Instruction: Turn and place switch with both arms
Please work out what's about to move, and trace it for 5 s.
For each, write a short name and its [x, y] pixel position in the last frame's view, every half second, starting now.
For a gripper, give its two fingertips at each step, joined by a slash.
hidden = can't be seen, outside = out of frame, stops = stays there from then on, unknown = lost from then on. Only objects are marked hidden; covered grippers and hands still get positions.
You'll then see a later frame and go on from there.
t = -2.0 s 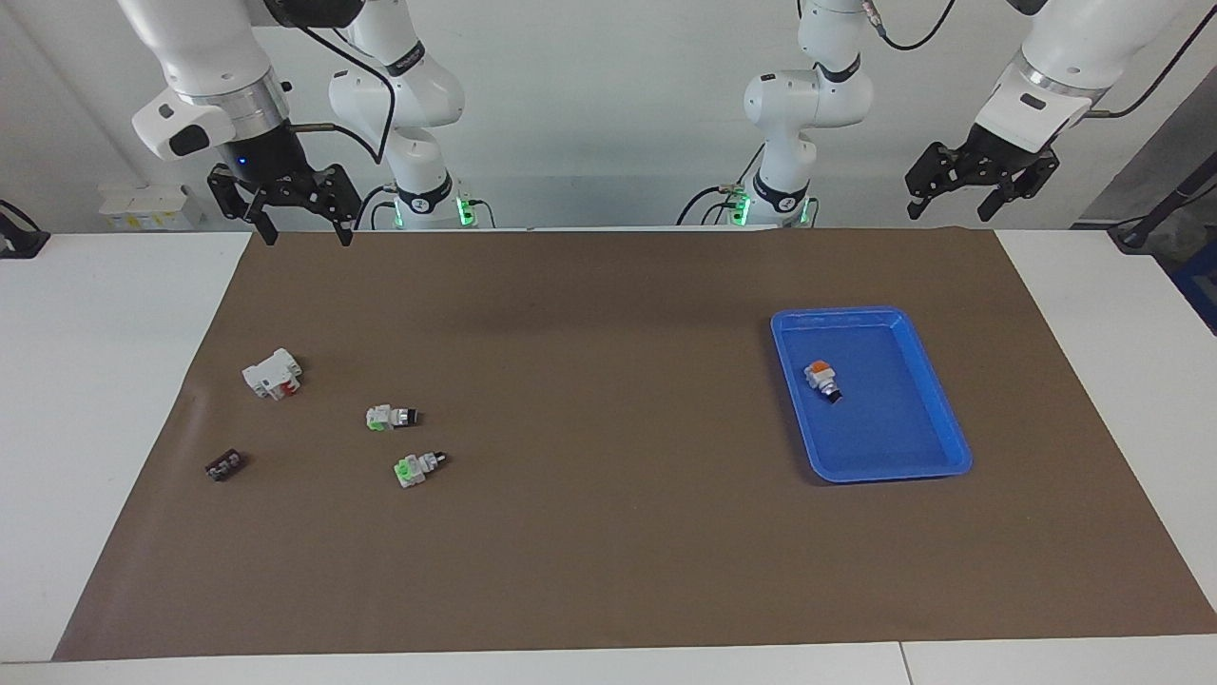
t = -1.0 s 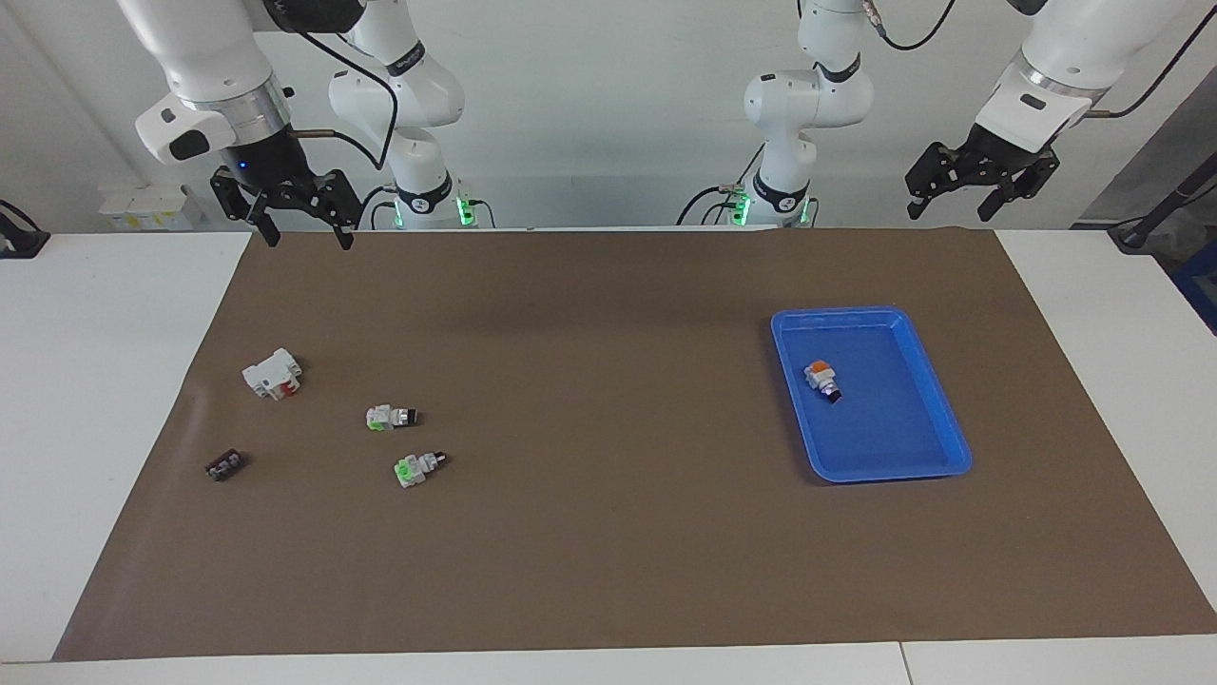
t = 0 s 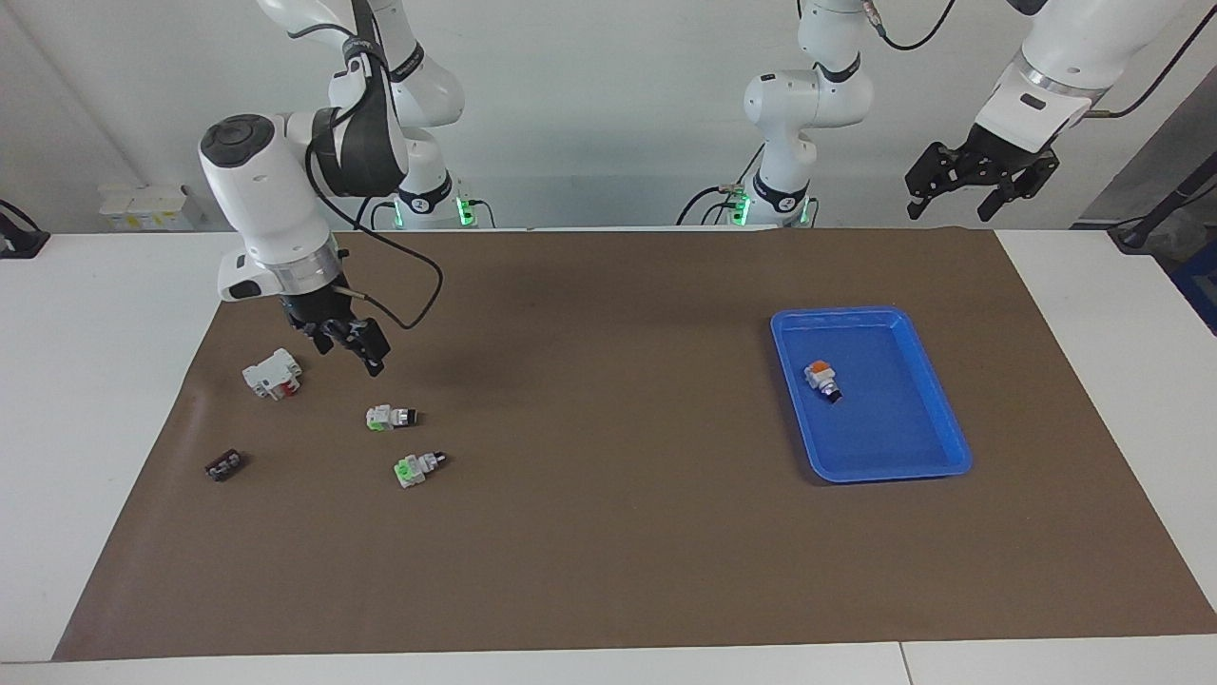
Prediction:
green and white switch with black knob: [392, 417] [392, 417] [392, 417] [392, 417] [392, 417] [392, 417] [400, 402] [460, 369] [569, 293] [625, 217] [667, 199]
robot's left gripper: [916, 214]/[982, 214] [916, 214]/[982, 214] [916, 214]/[982, 214] [916, 214]/[982, 214] [916, 214]/[982, 214] [916, 214]/[982, 214] [916, 214]/[982, 214] [916, 214]/[982, 214] [916, 214]/[982, 214] [915, 213]/[982, 214] [892, 208]/[957, 213]
robot's right gripper: [328, 350]/[375, 370] [333, 362]/[377, 385] [340, 367]/[371, 400] [373, 385]/[387, 426] [380, 393]/[391, 433] [378, 402]/[389, 434] [392, 404]/[398, 418] [484, 357]/[487, 374] [595, 278]/[596, 297] [639, 199]/[640, 217] [698, 186]/[701, 202]

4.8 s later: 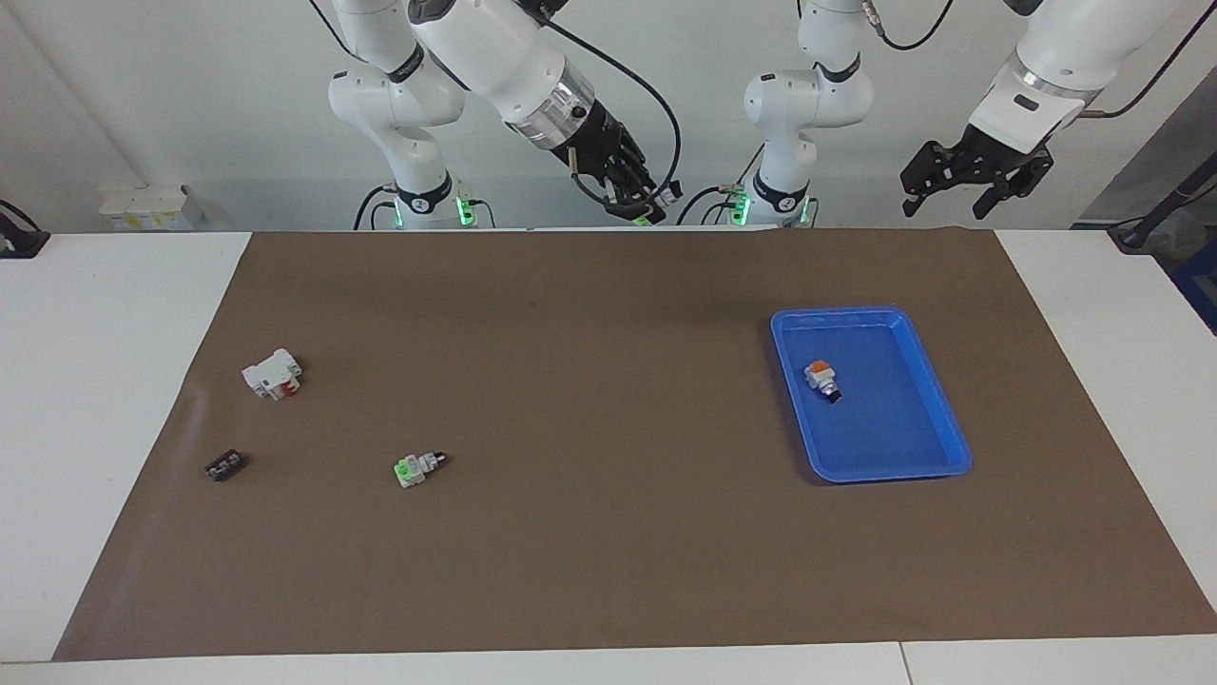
green and white switch with black knob: [656, 204] [684, 191] [700, 185] stops
robot's left gripper: [910, 211]/[976, 212] [856, 199]/[914, 212] [812, 178]/[851, 198] [770, 151]/[795, 170] [736, 158]/[756, 172] [725, 153]/[741, 165] [709, 158]/[724, 170] stops
robot's right gripper: [665, 201]/[666, 218] [700, 181]/[704, 197] stops

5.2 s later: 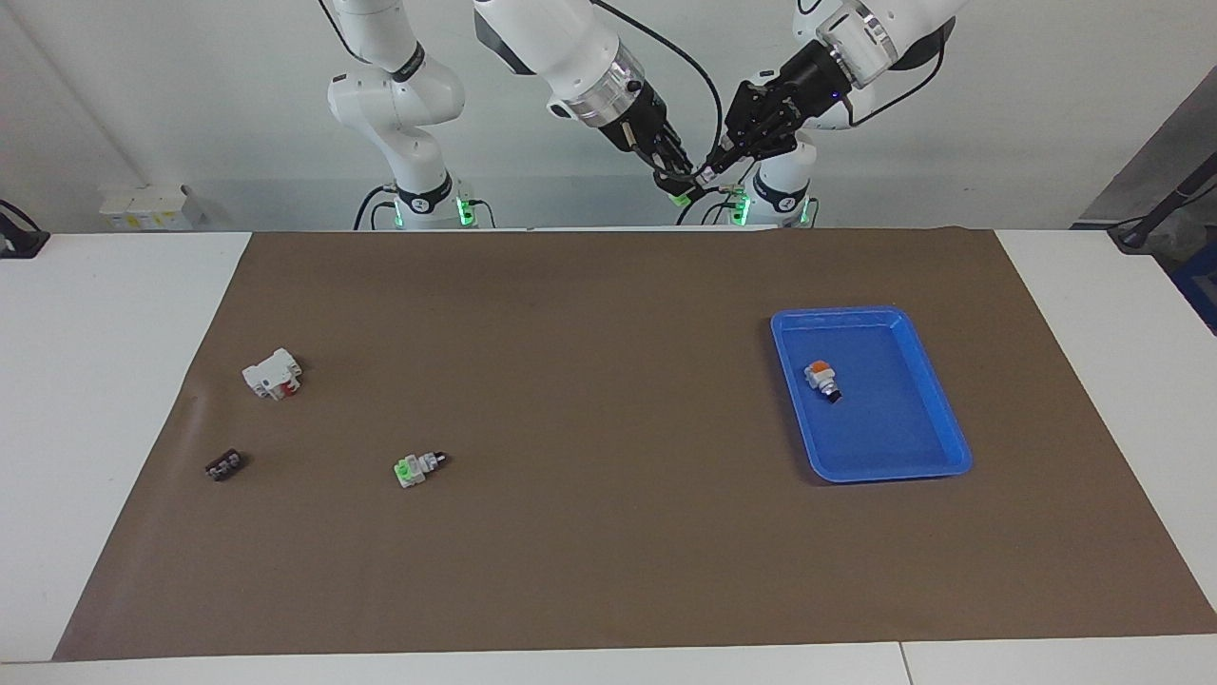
green and white switch with black knob: [698, 185] [697, 185] [694, 185] [692, 185] [692, 185] [692, 185] [692, 185] [691, 185] [702, 201] [749, 261] [797, 309]
robot's left gripper: [711, 165]/[714, 168] [711, 165]/[713, 167] [709, 168]/[709, 166] [710, 169]/[707, 166] [710, 170]/[707, 165] [711, 170]/[707, 165] [711, 170]/[707, 166] [711, 171]/[707, 166] [739, 192]/[735, 187] [776, 248]/[771, 243] [819, 294]/[816, 290]
robot's right gripper: [695, 181]/[699, 197] [695, 181]/[699, 197] [692, 183]/[696, 199] [691, 184]/[696, 199] [691, 184]/[696, 199] [691, 184]/[696, 199] [691, 184]/[696, 199] [682, 173]/[693, 200] [622, 152]/[647, 187] [524, 185]/[558, 209] [439, 224]/[495, 234]

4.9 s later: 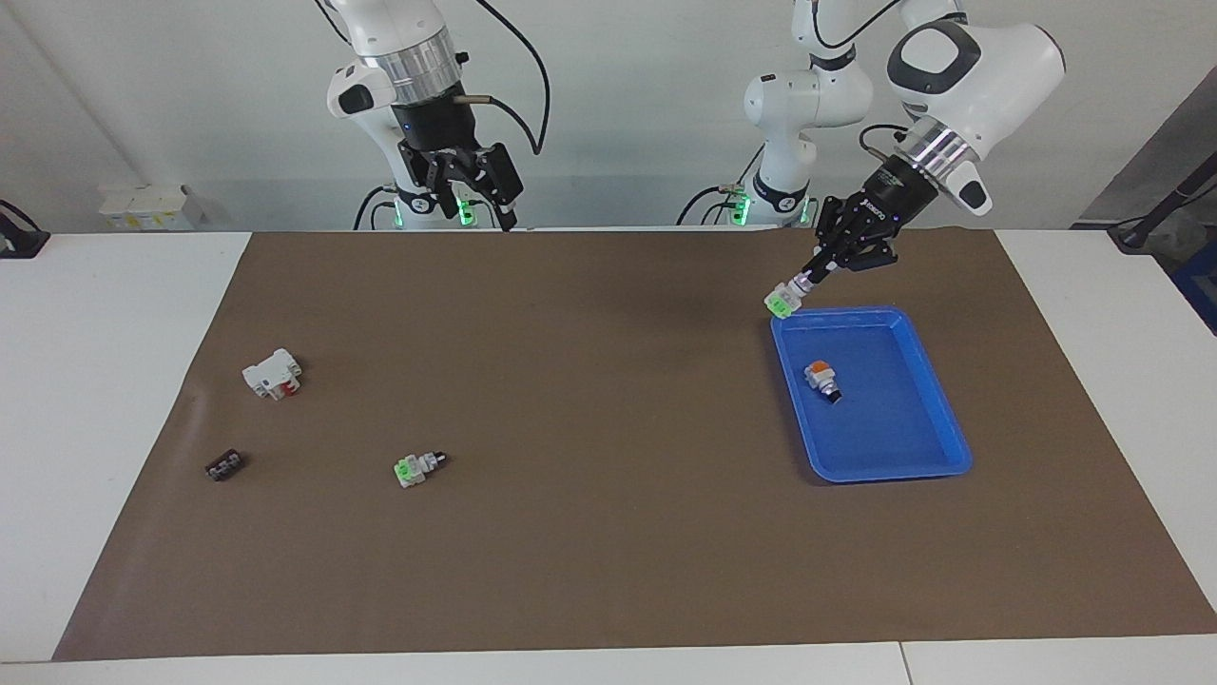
green and white switch with black knob: [787, 295] [827, 349] [852, 381] [856, 369] [863, 320] [858, 316] [850, 329] [840, 345] [832, 346] stops
robot's left gripper: [813, 280]/[810, 275] [849, 343]/[846, 339] [878, 373]/[877, 369] [877, 362]/[878, 358] [883, 314]/[885, 313] [874, 311]/[877, 311] [866, 329]/[870, 329] [856, 341]/[860, 342] [847, 343]/[858, 346] [864, 349]/[903, 360] [875, 322]/[926, 336]
robot's right gripper: [455, 216]/[508, 228] [400, 265]/[463, 276] [389, 392]/[448, 405] [361, 426]/[424, 432] [308, 364]/[375, 376] [280, 260]/[349, 277] [272, 233]/[337, 247] [251, 236]/[321, 244] [260, 231]/[328, 238] [253, 230]/[321, 238] [255, 242]/[324, 250]

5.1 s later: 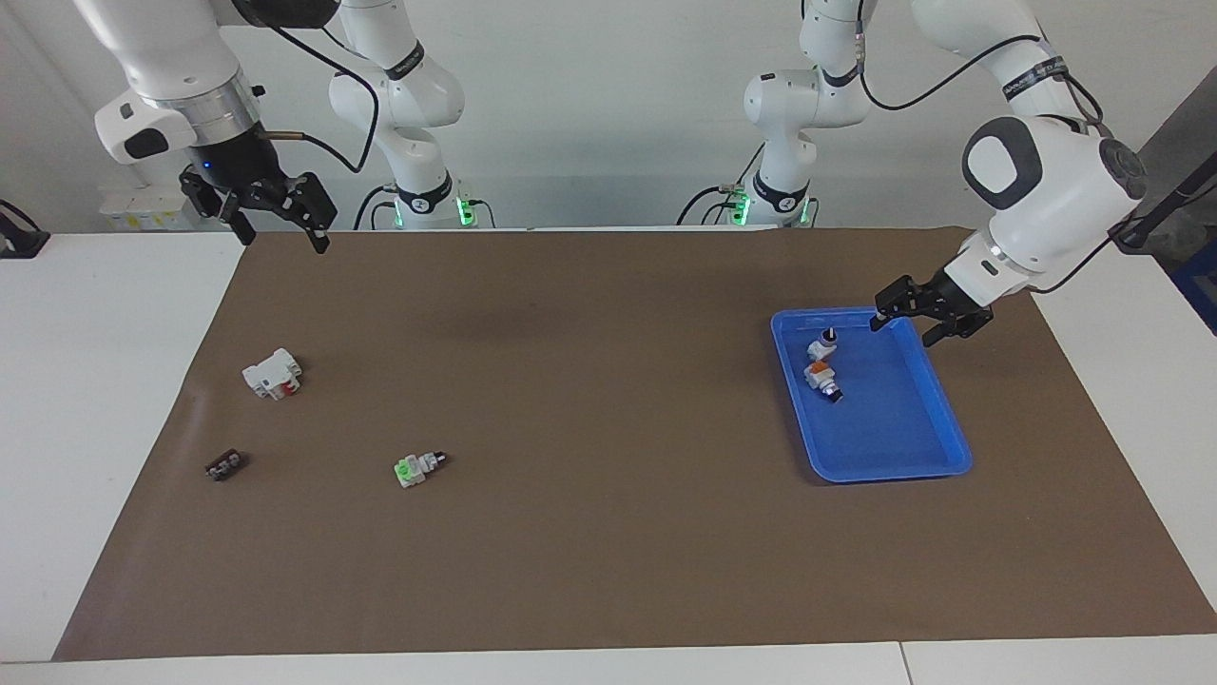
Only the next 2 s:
robot's left gripper: [873, 316]/[927, 330] [904, 270]/[973, 282] [937, 200]/[1010, 211] [937, 185]/[1006, 189] [924, 197]/[991, 201]

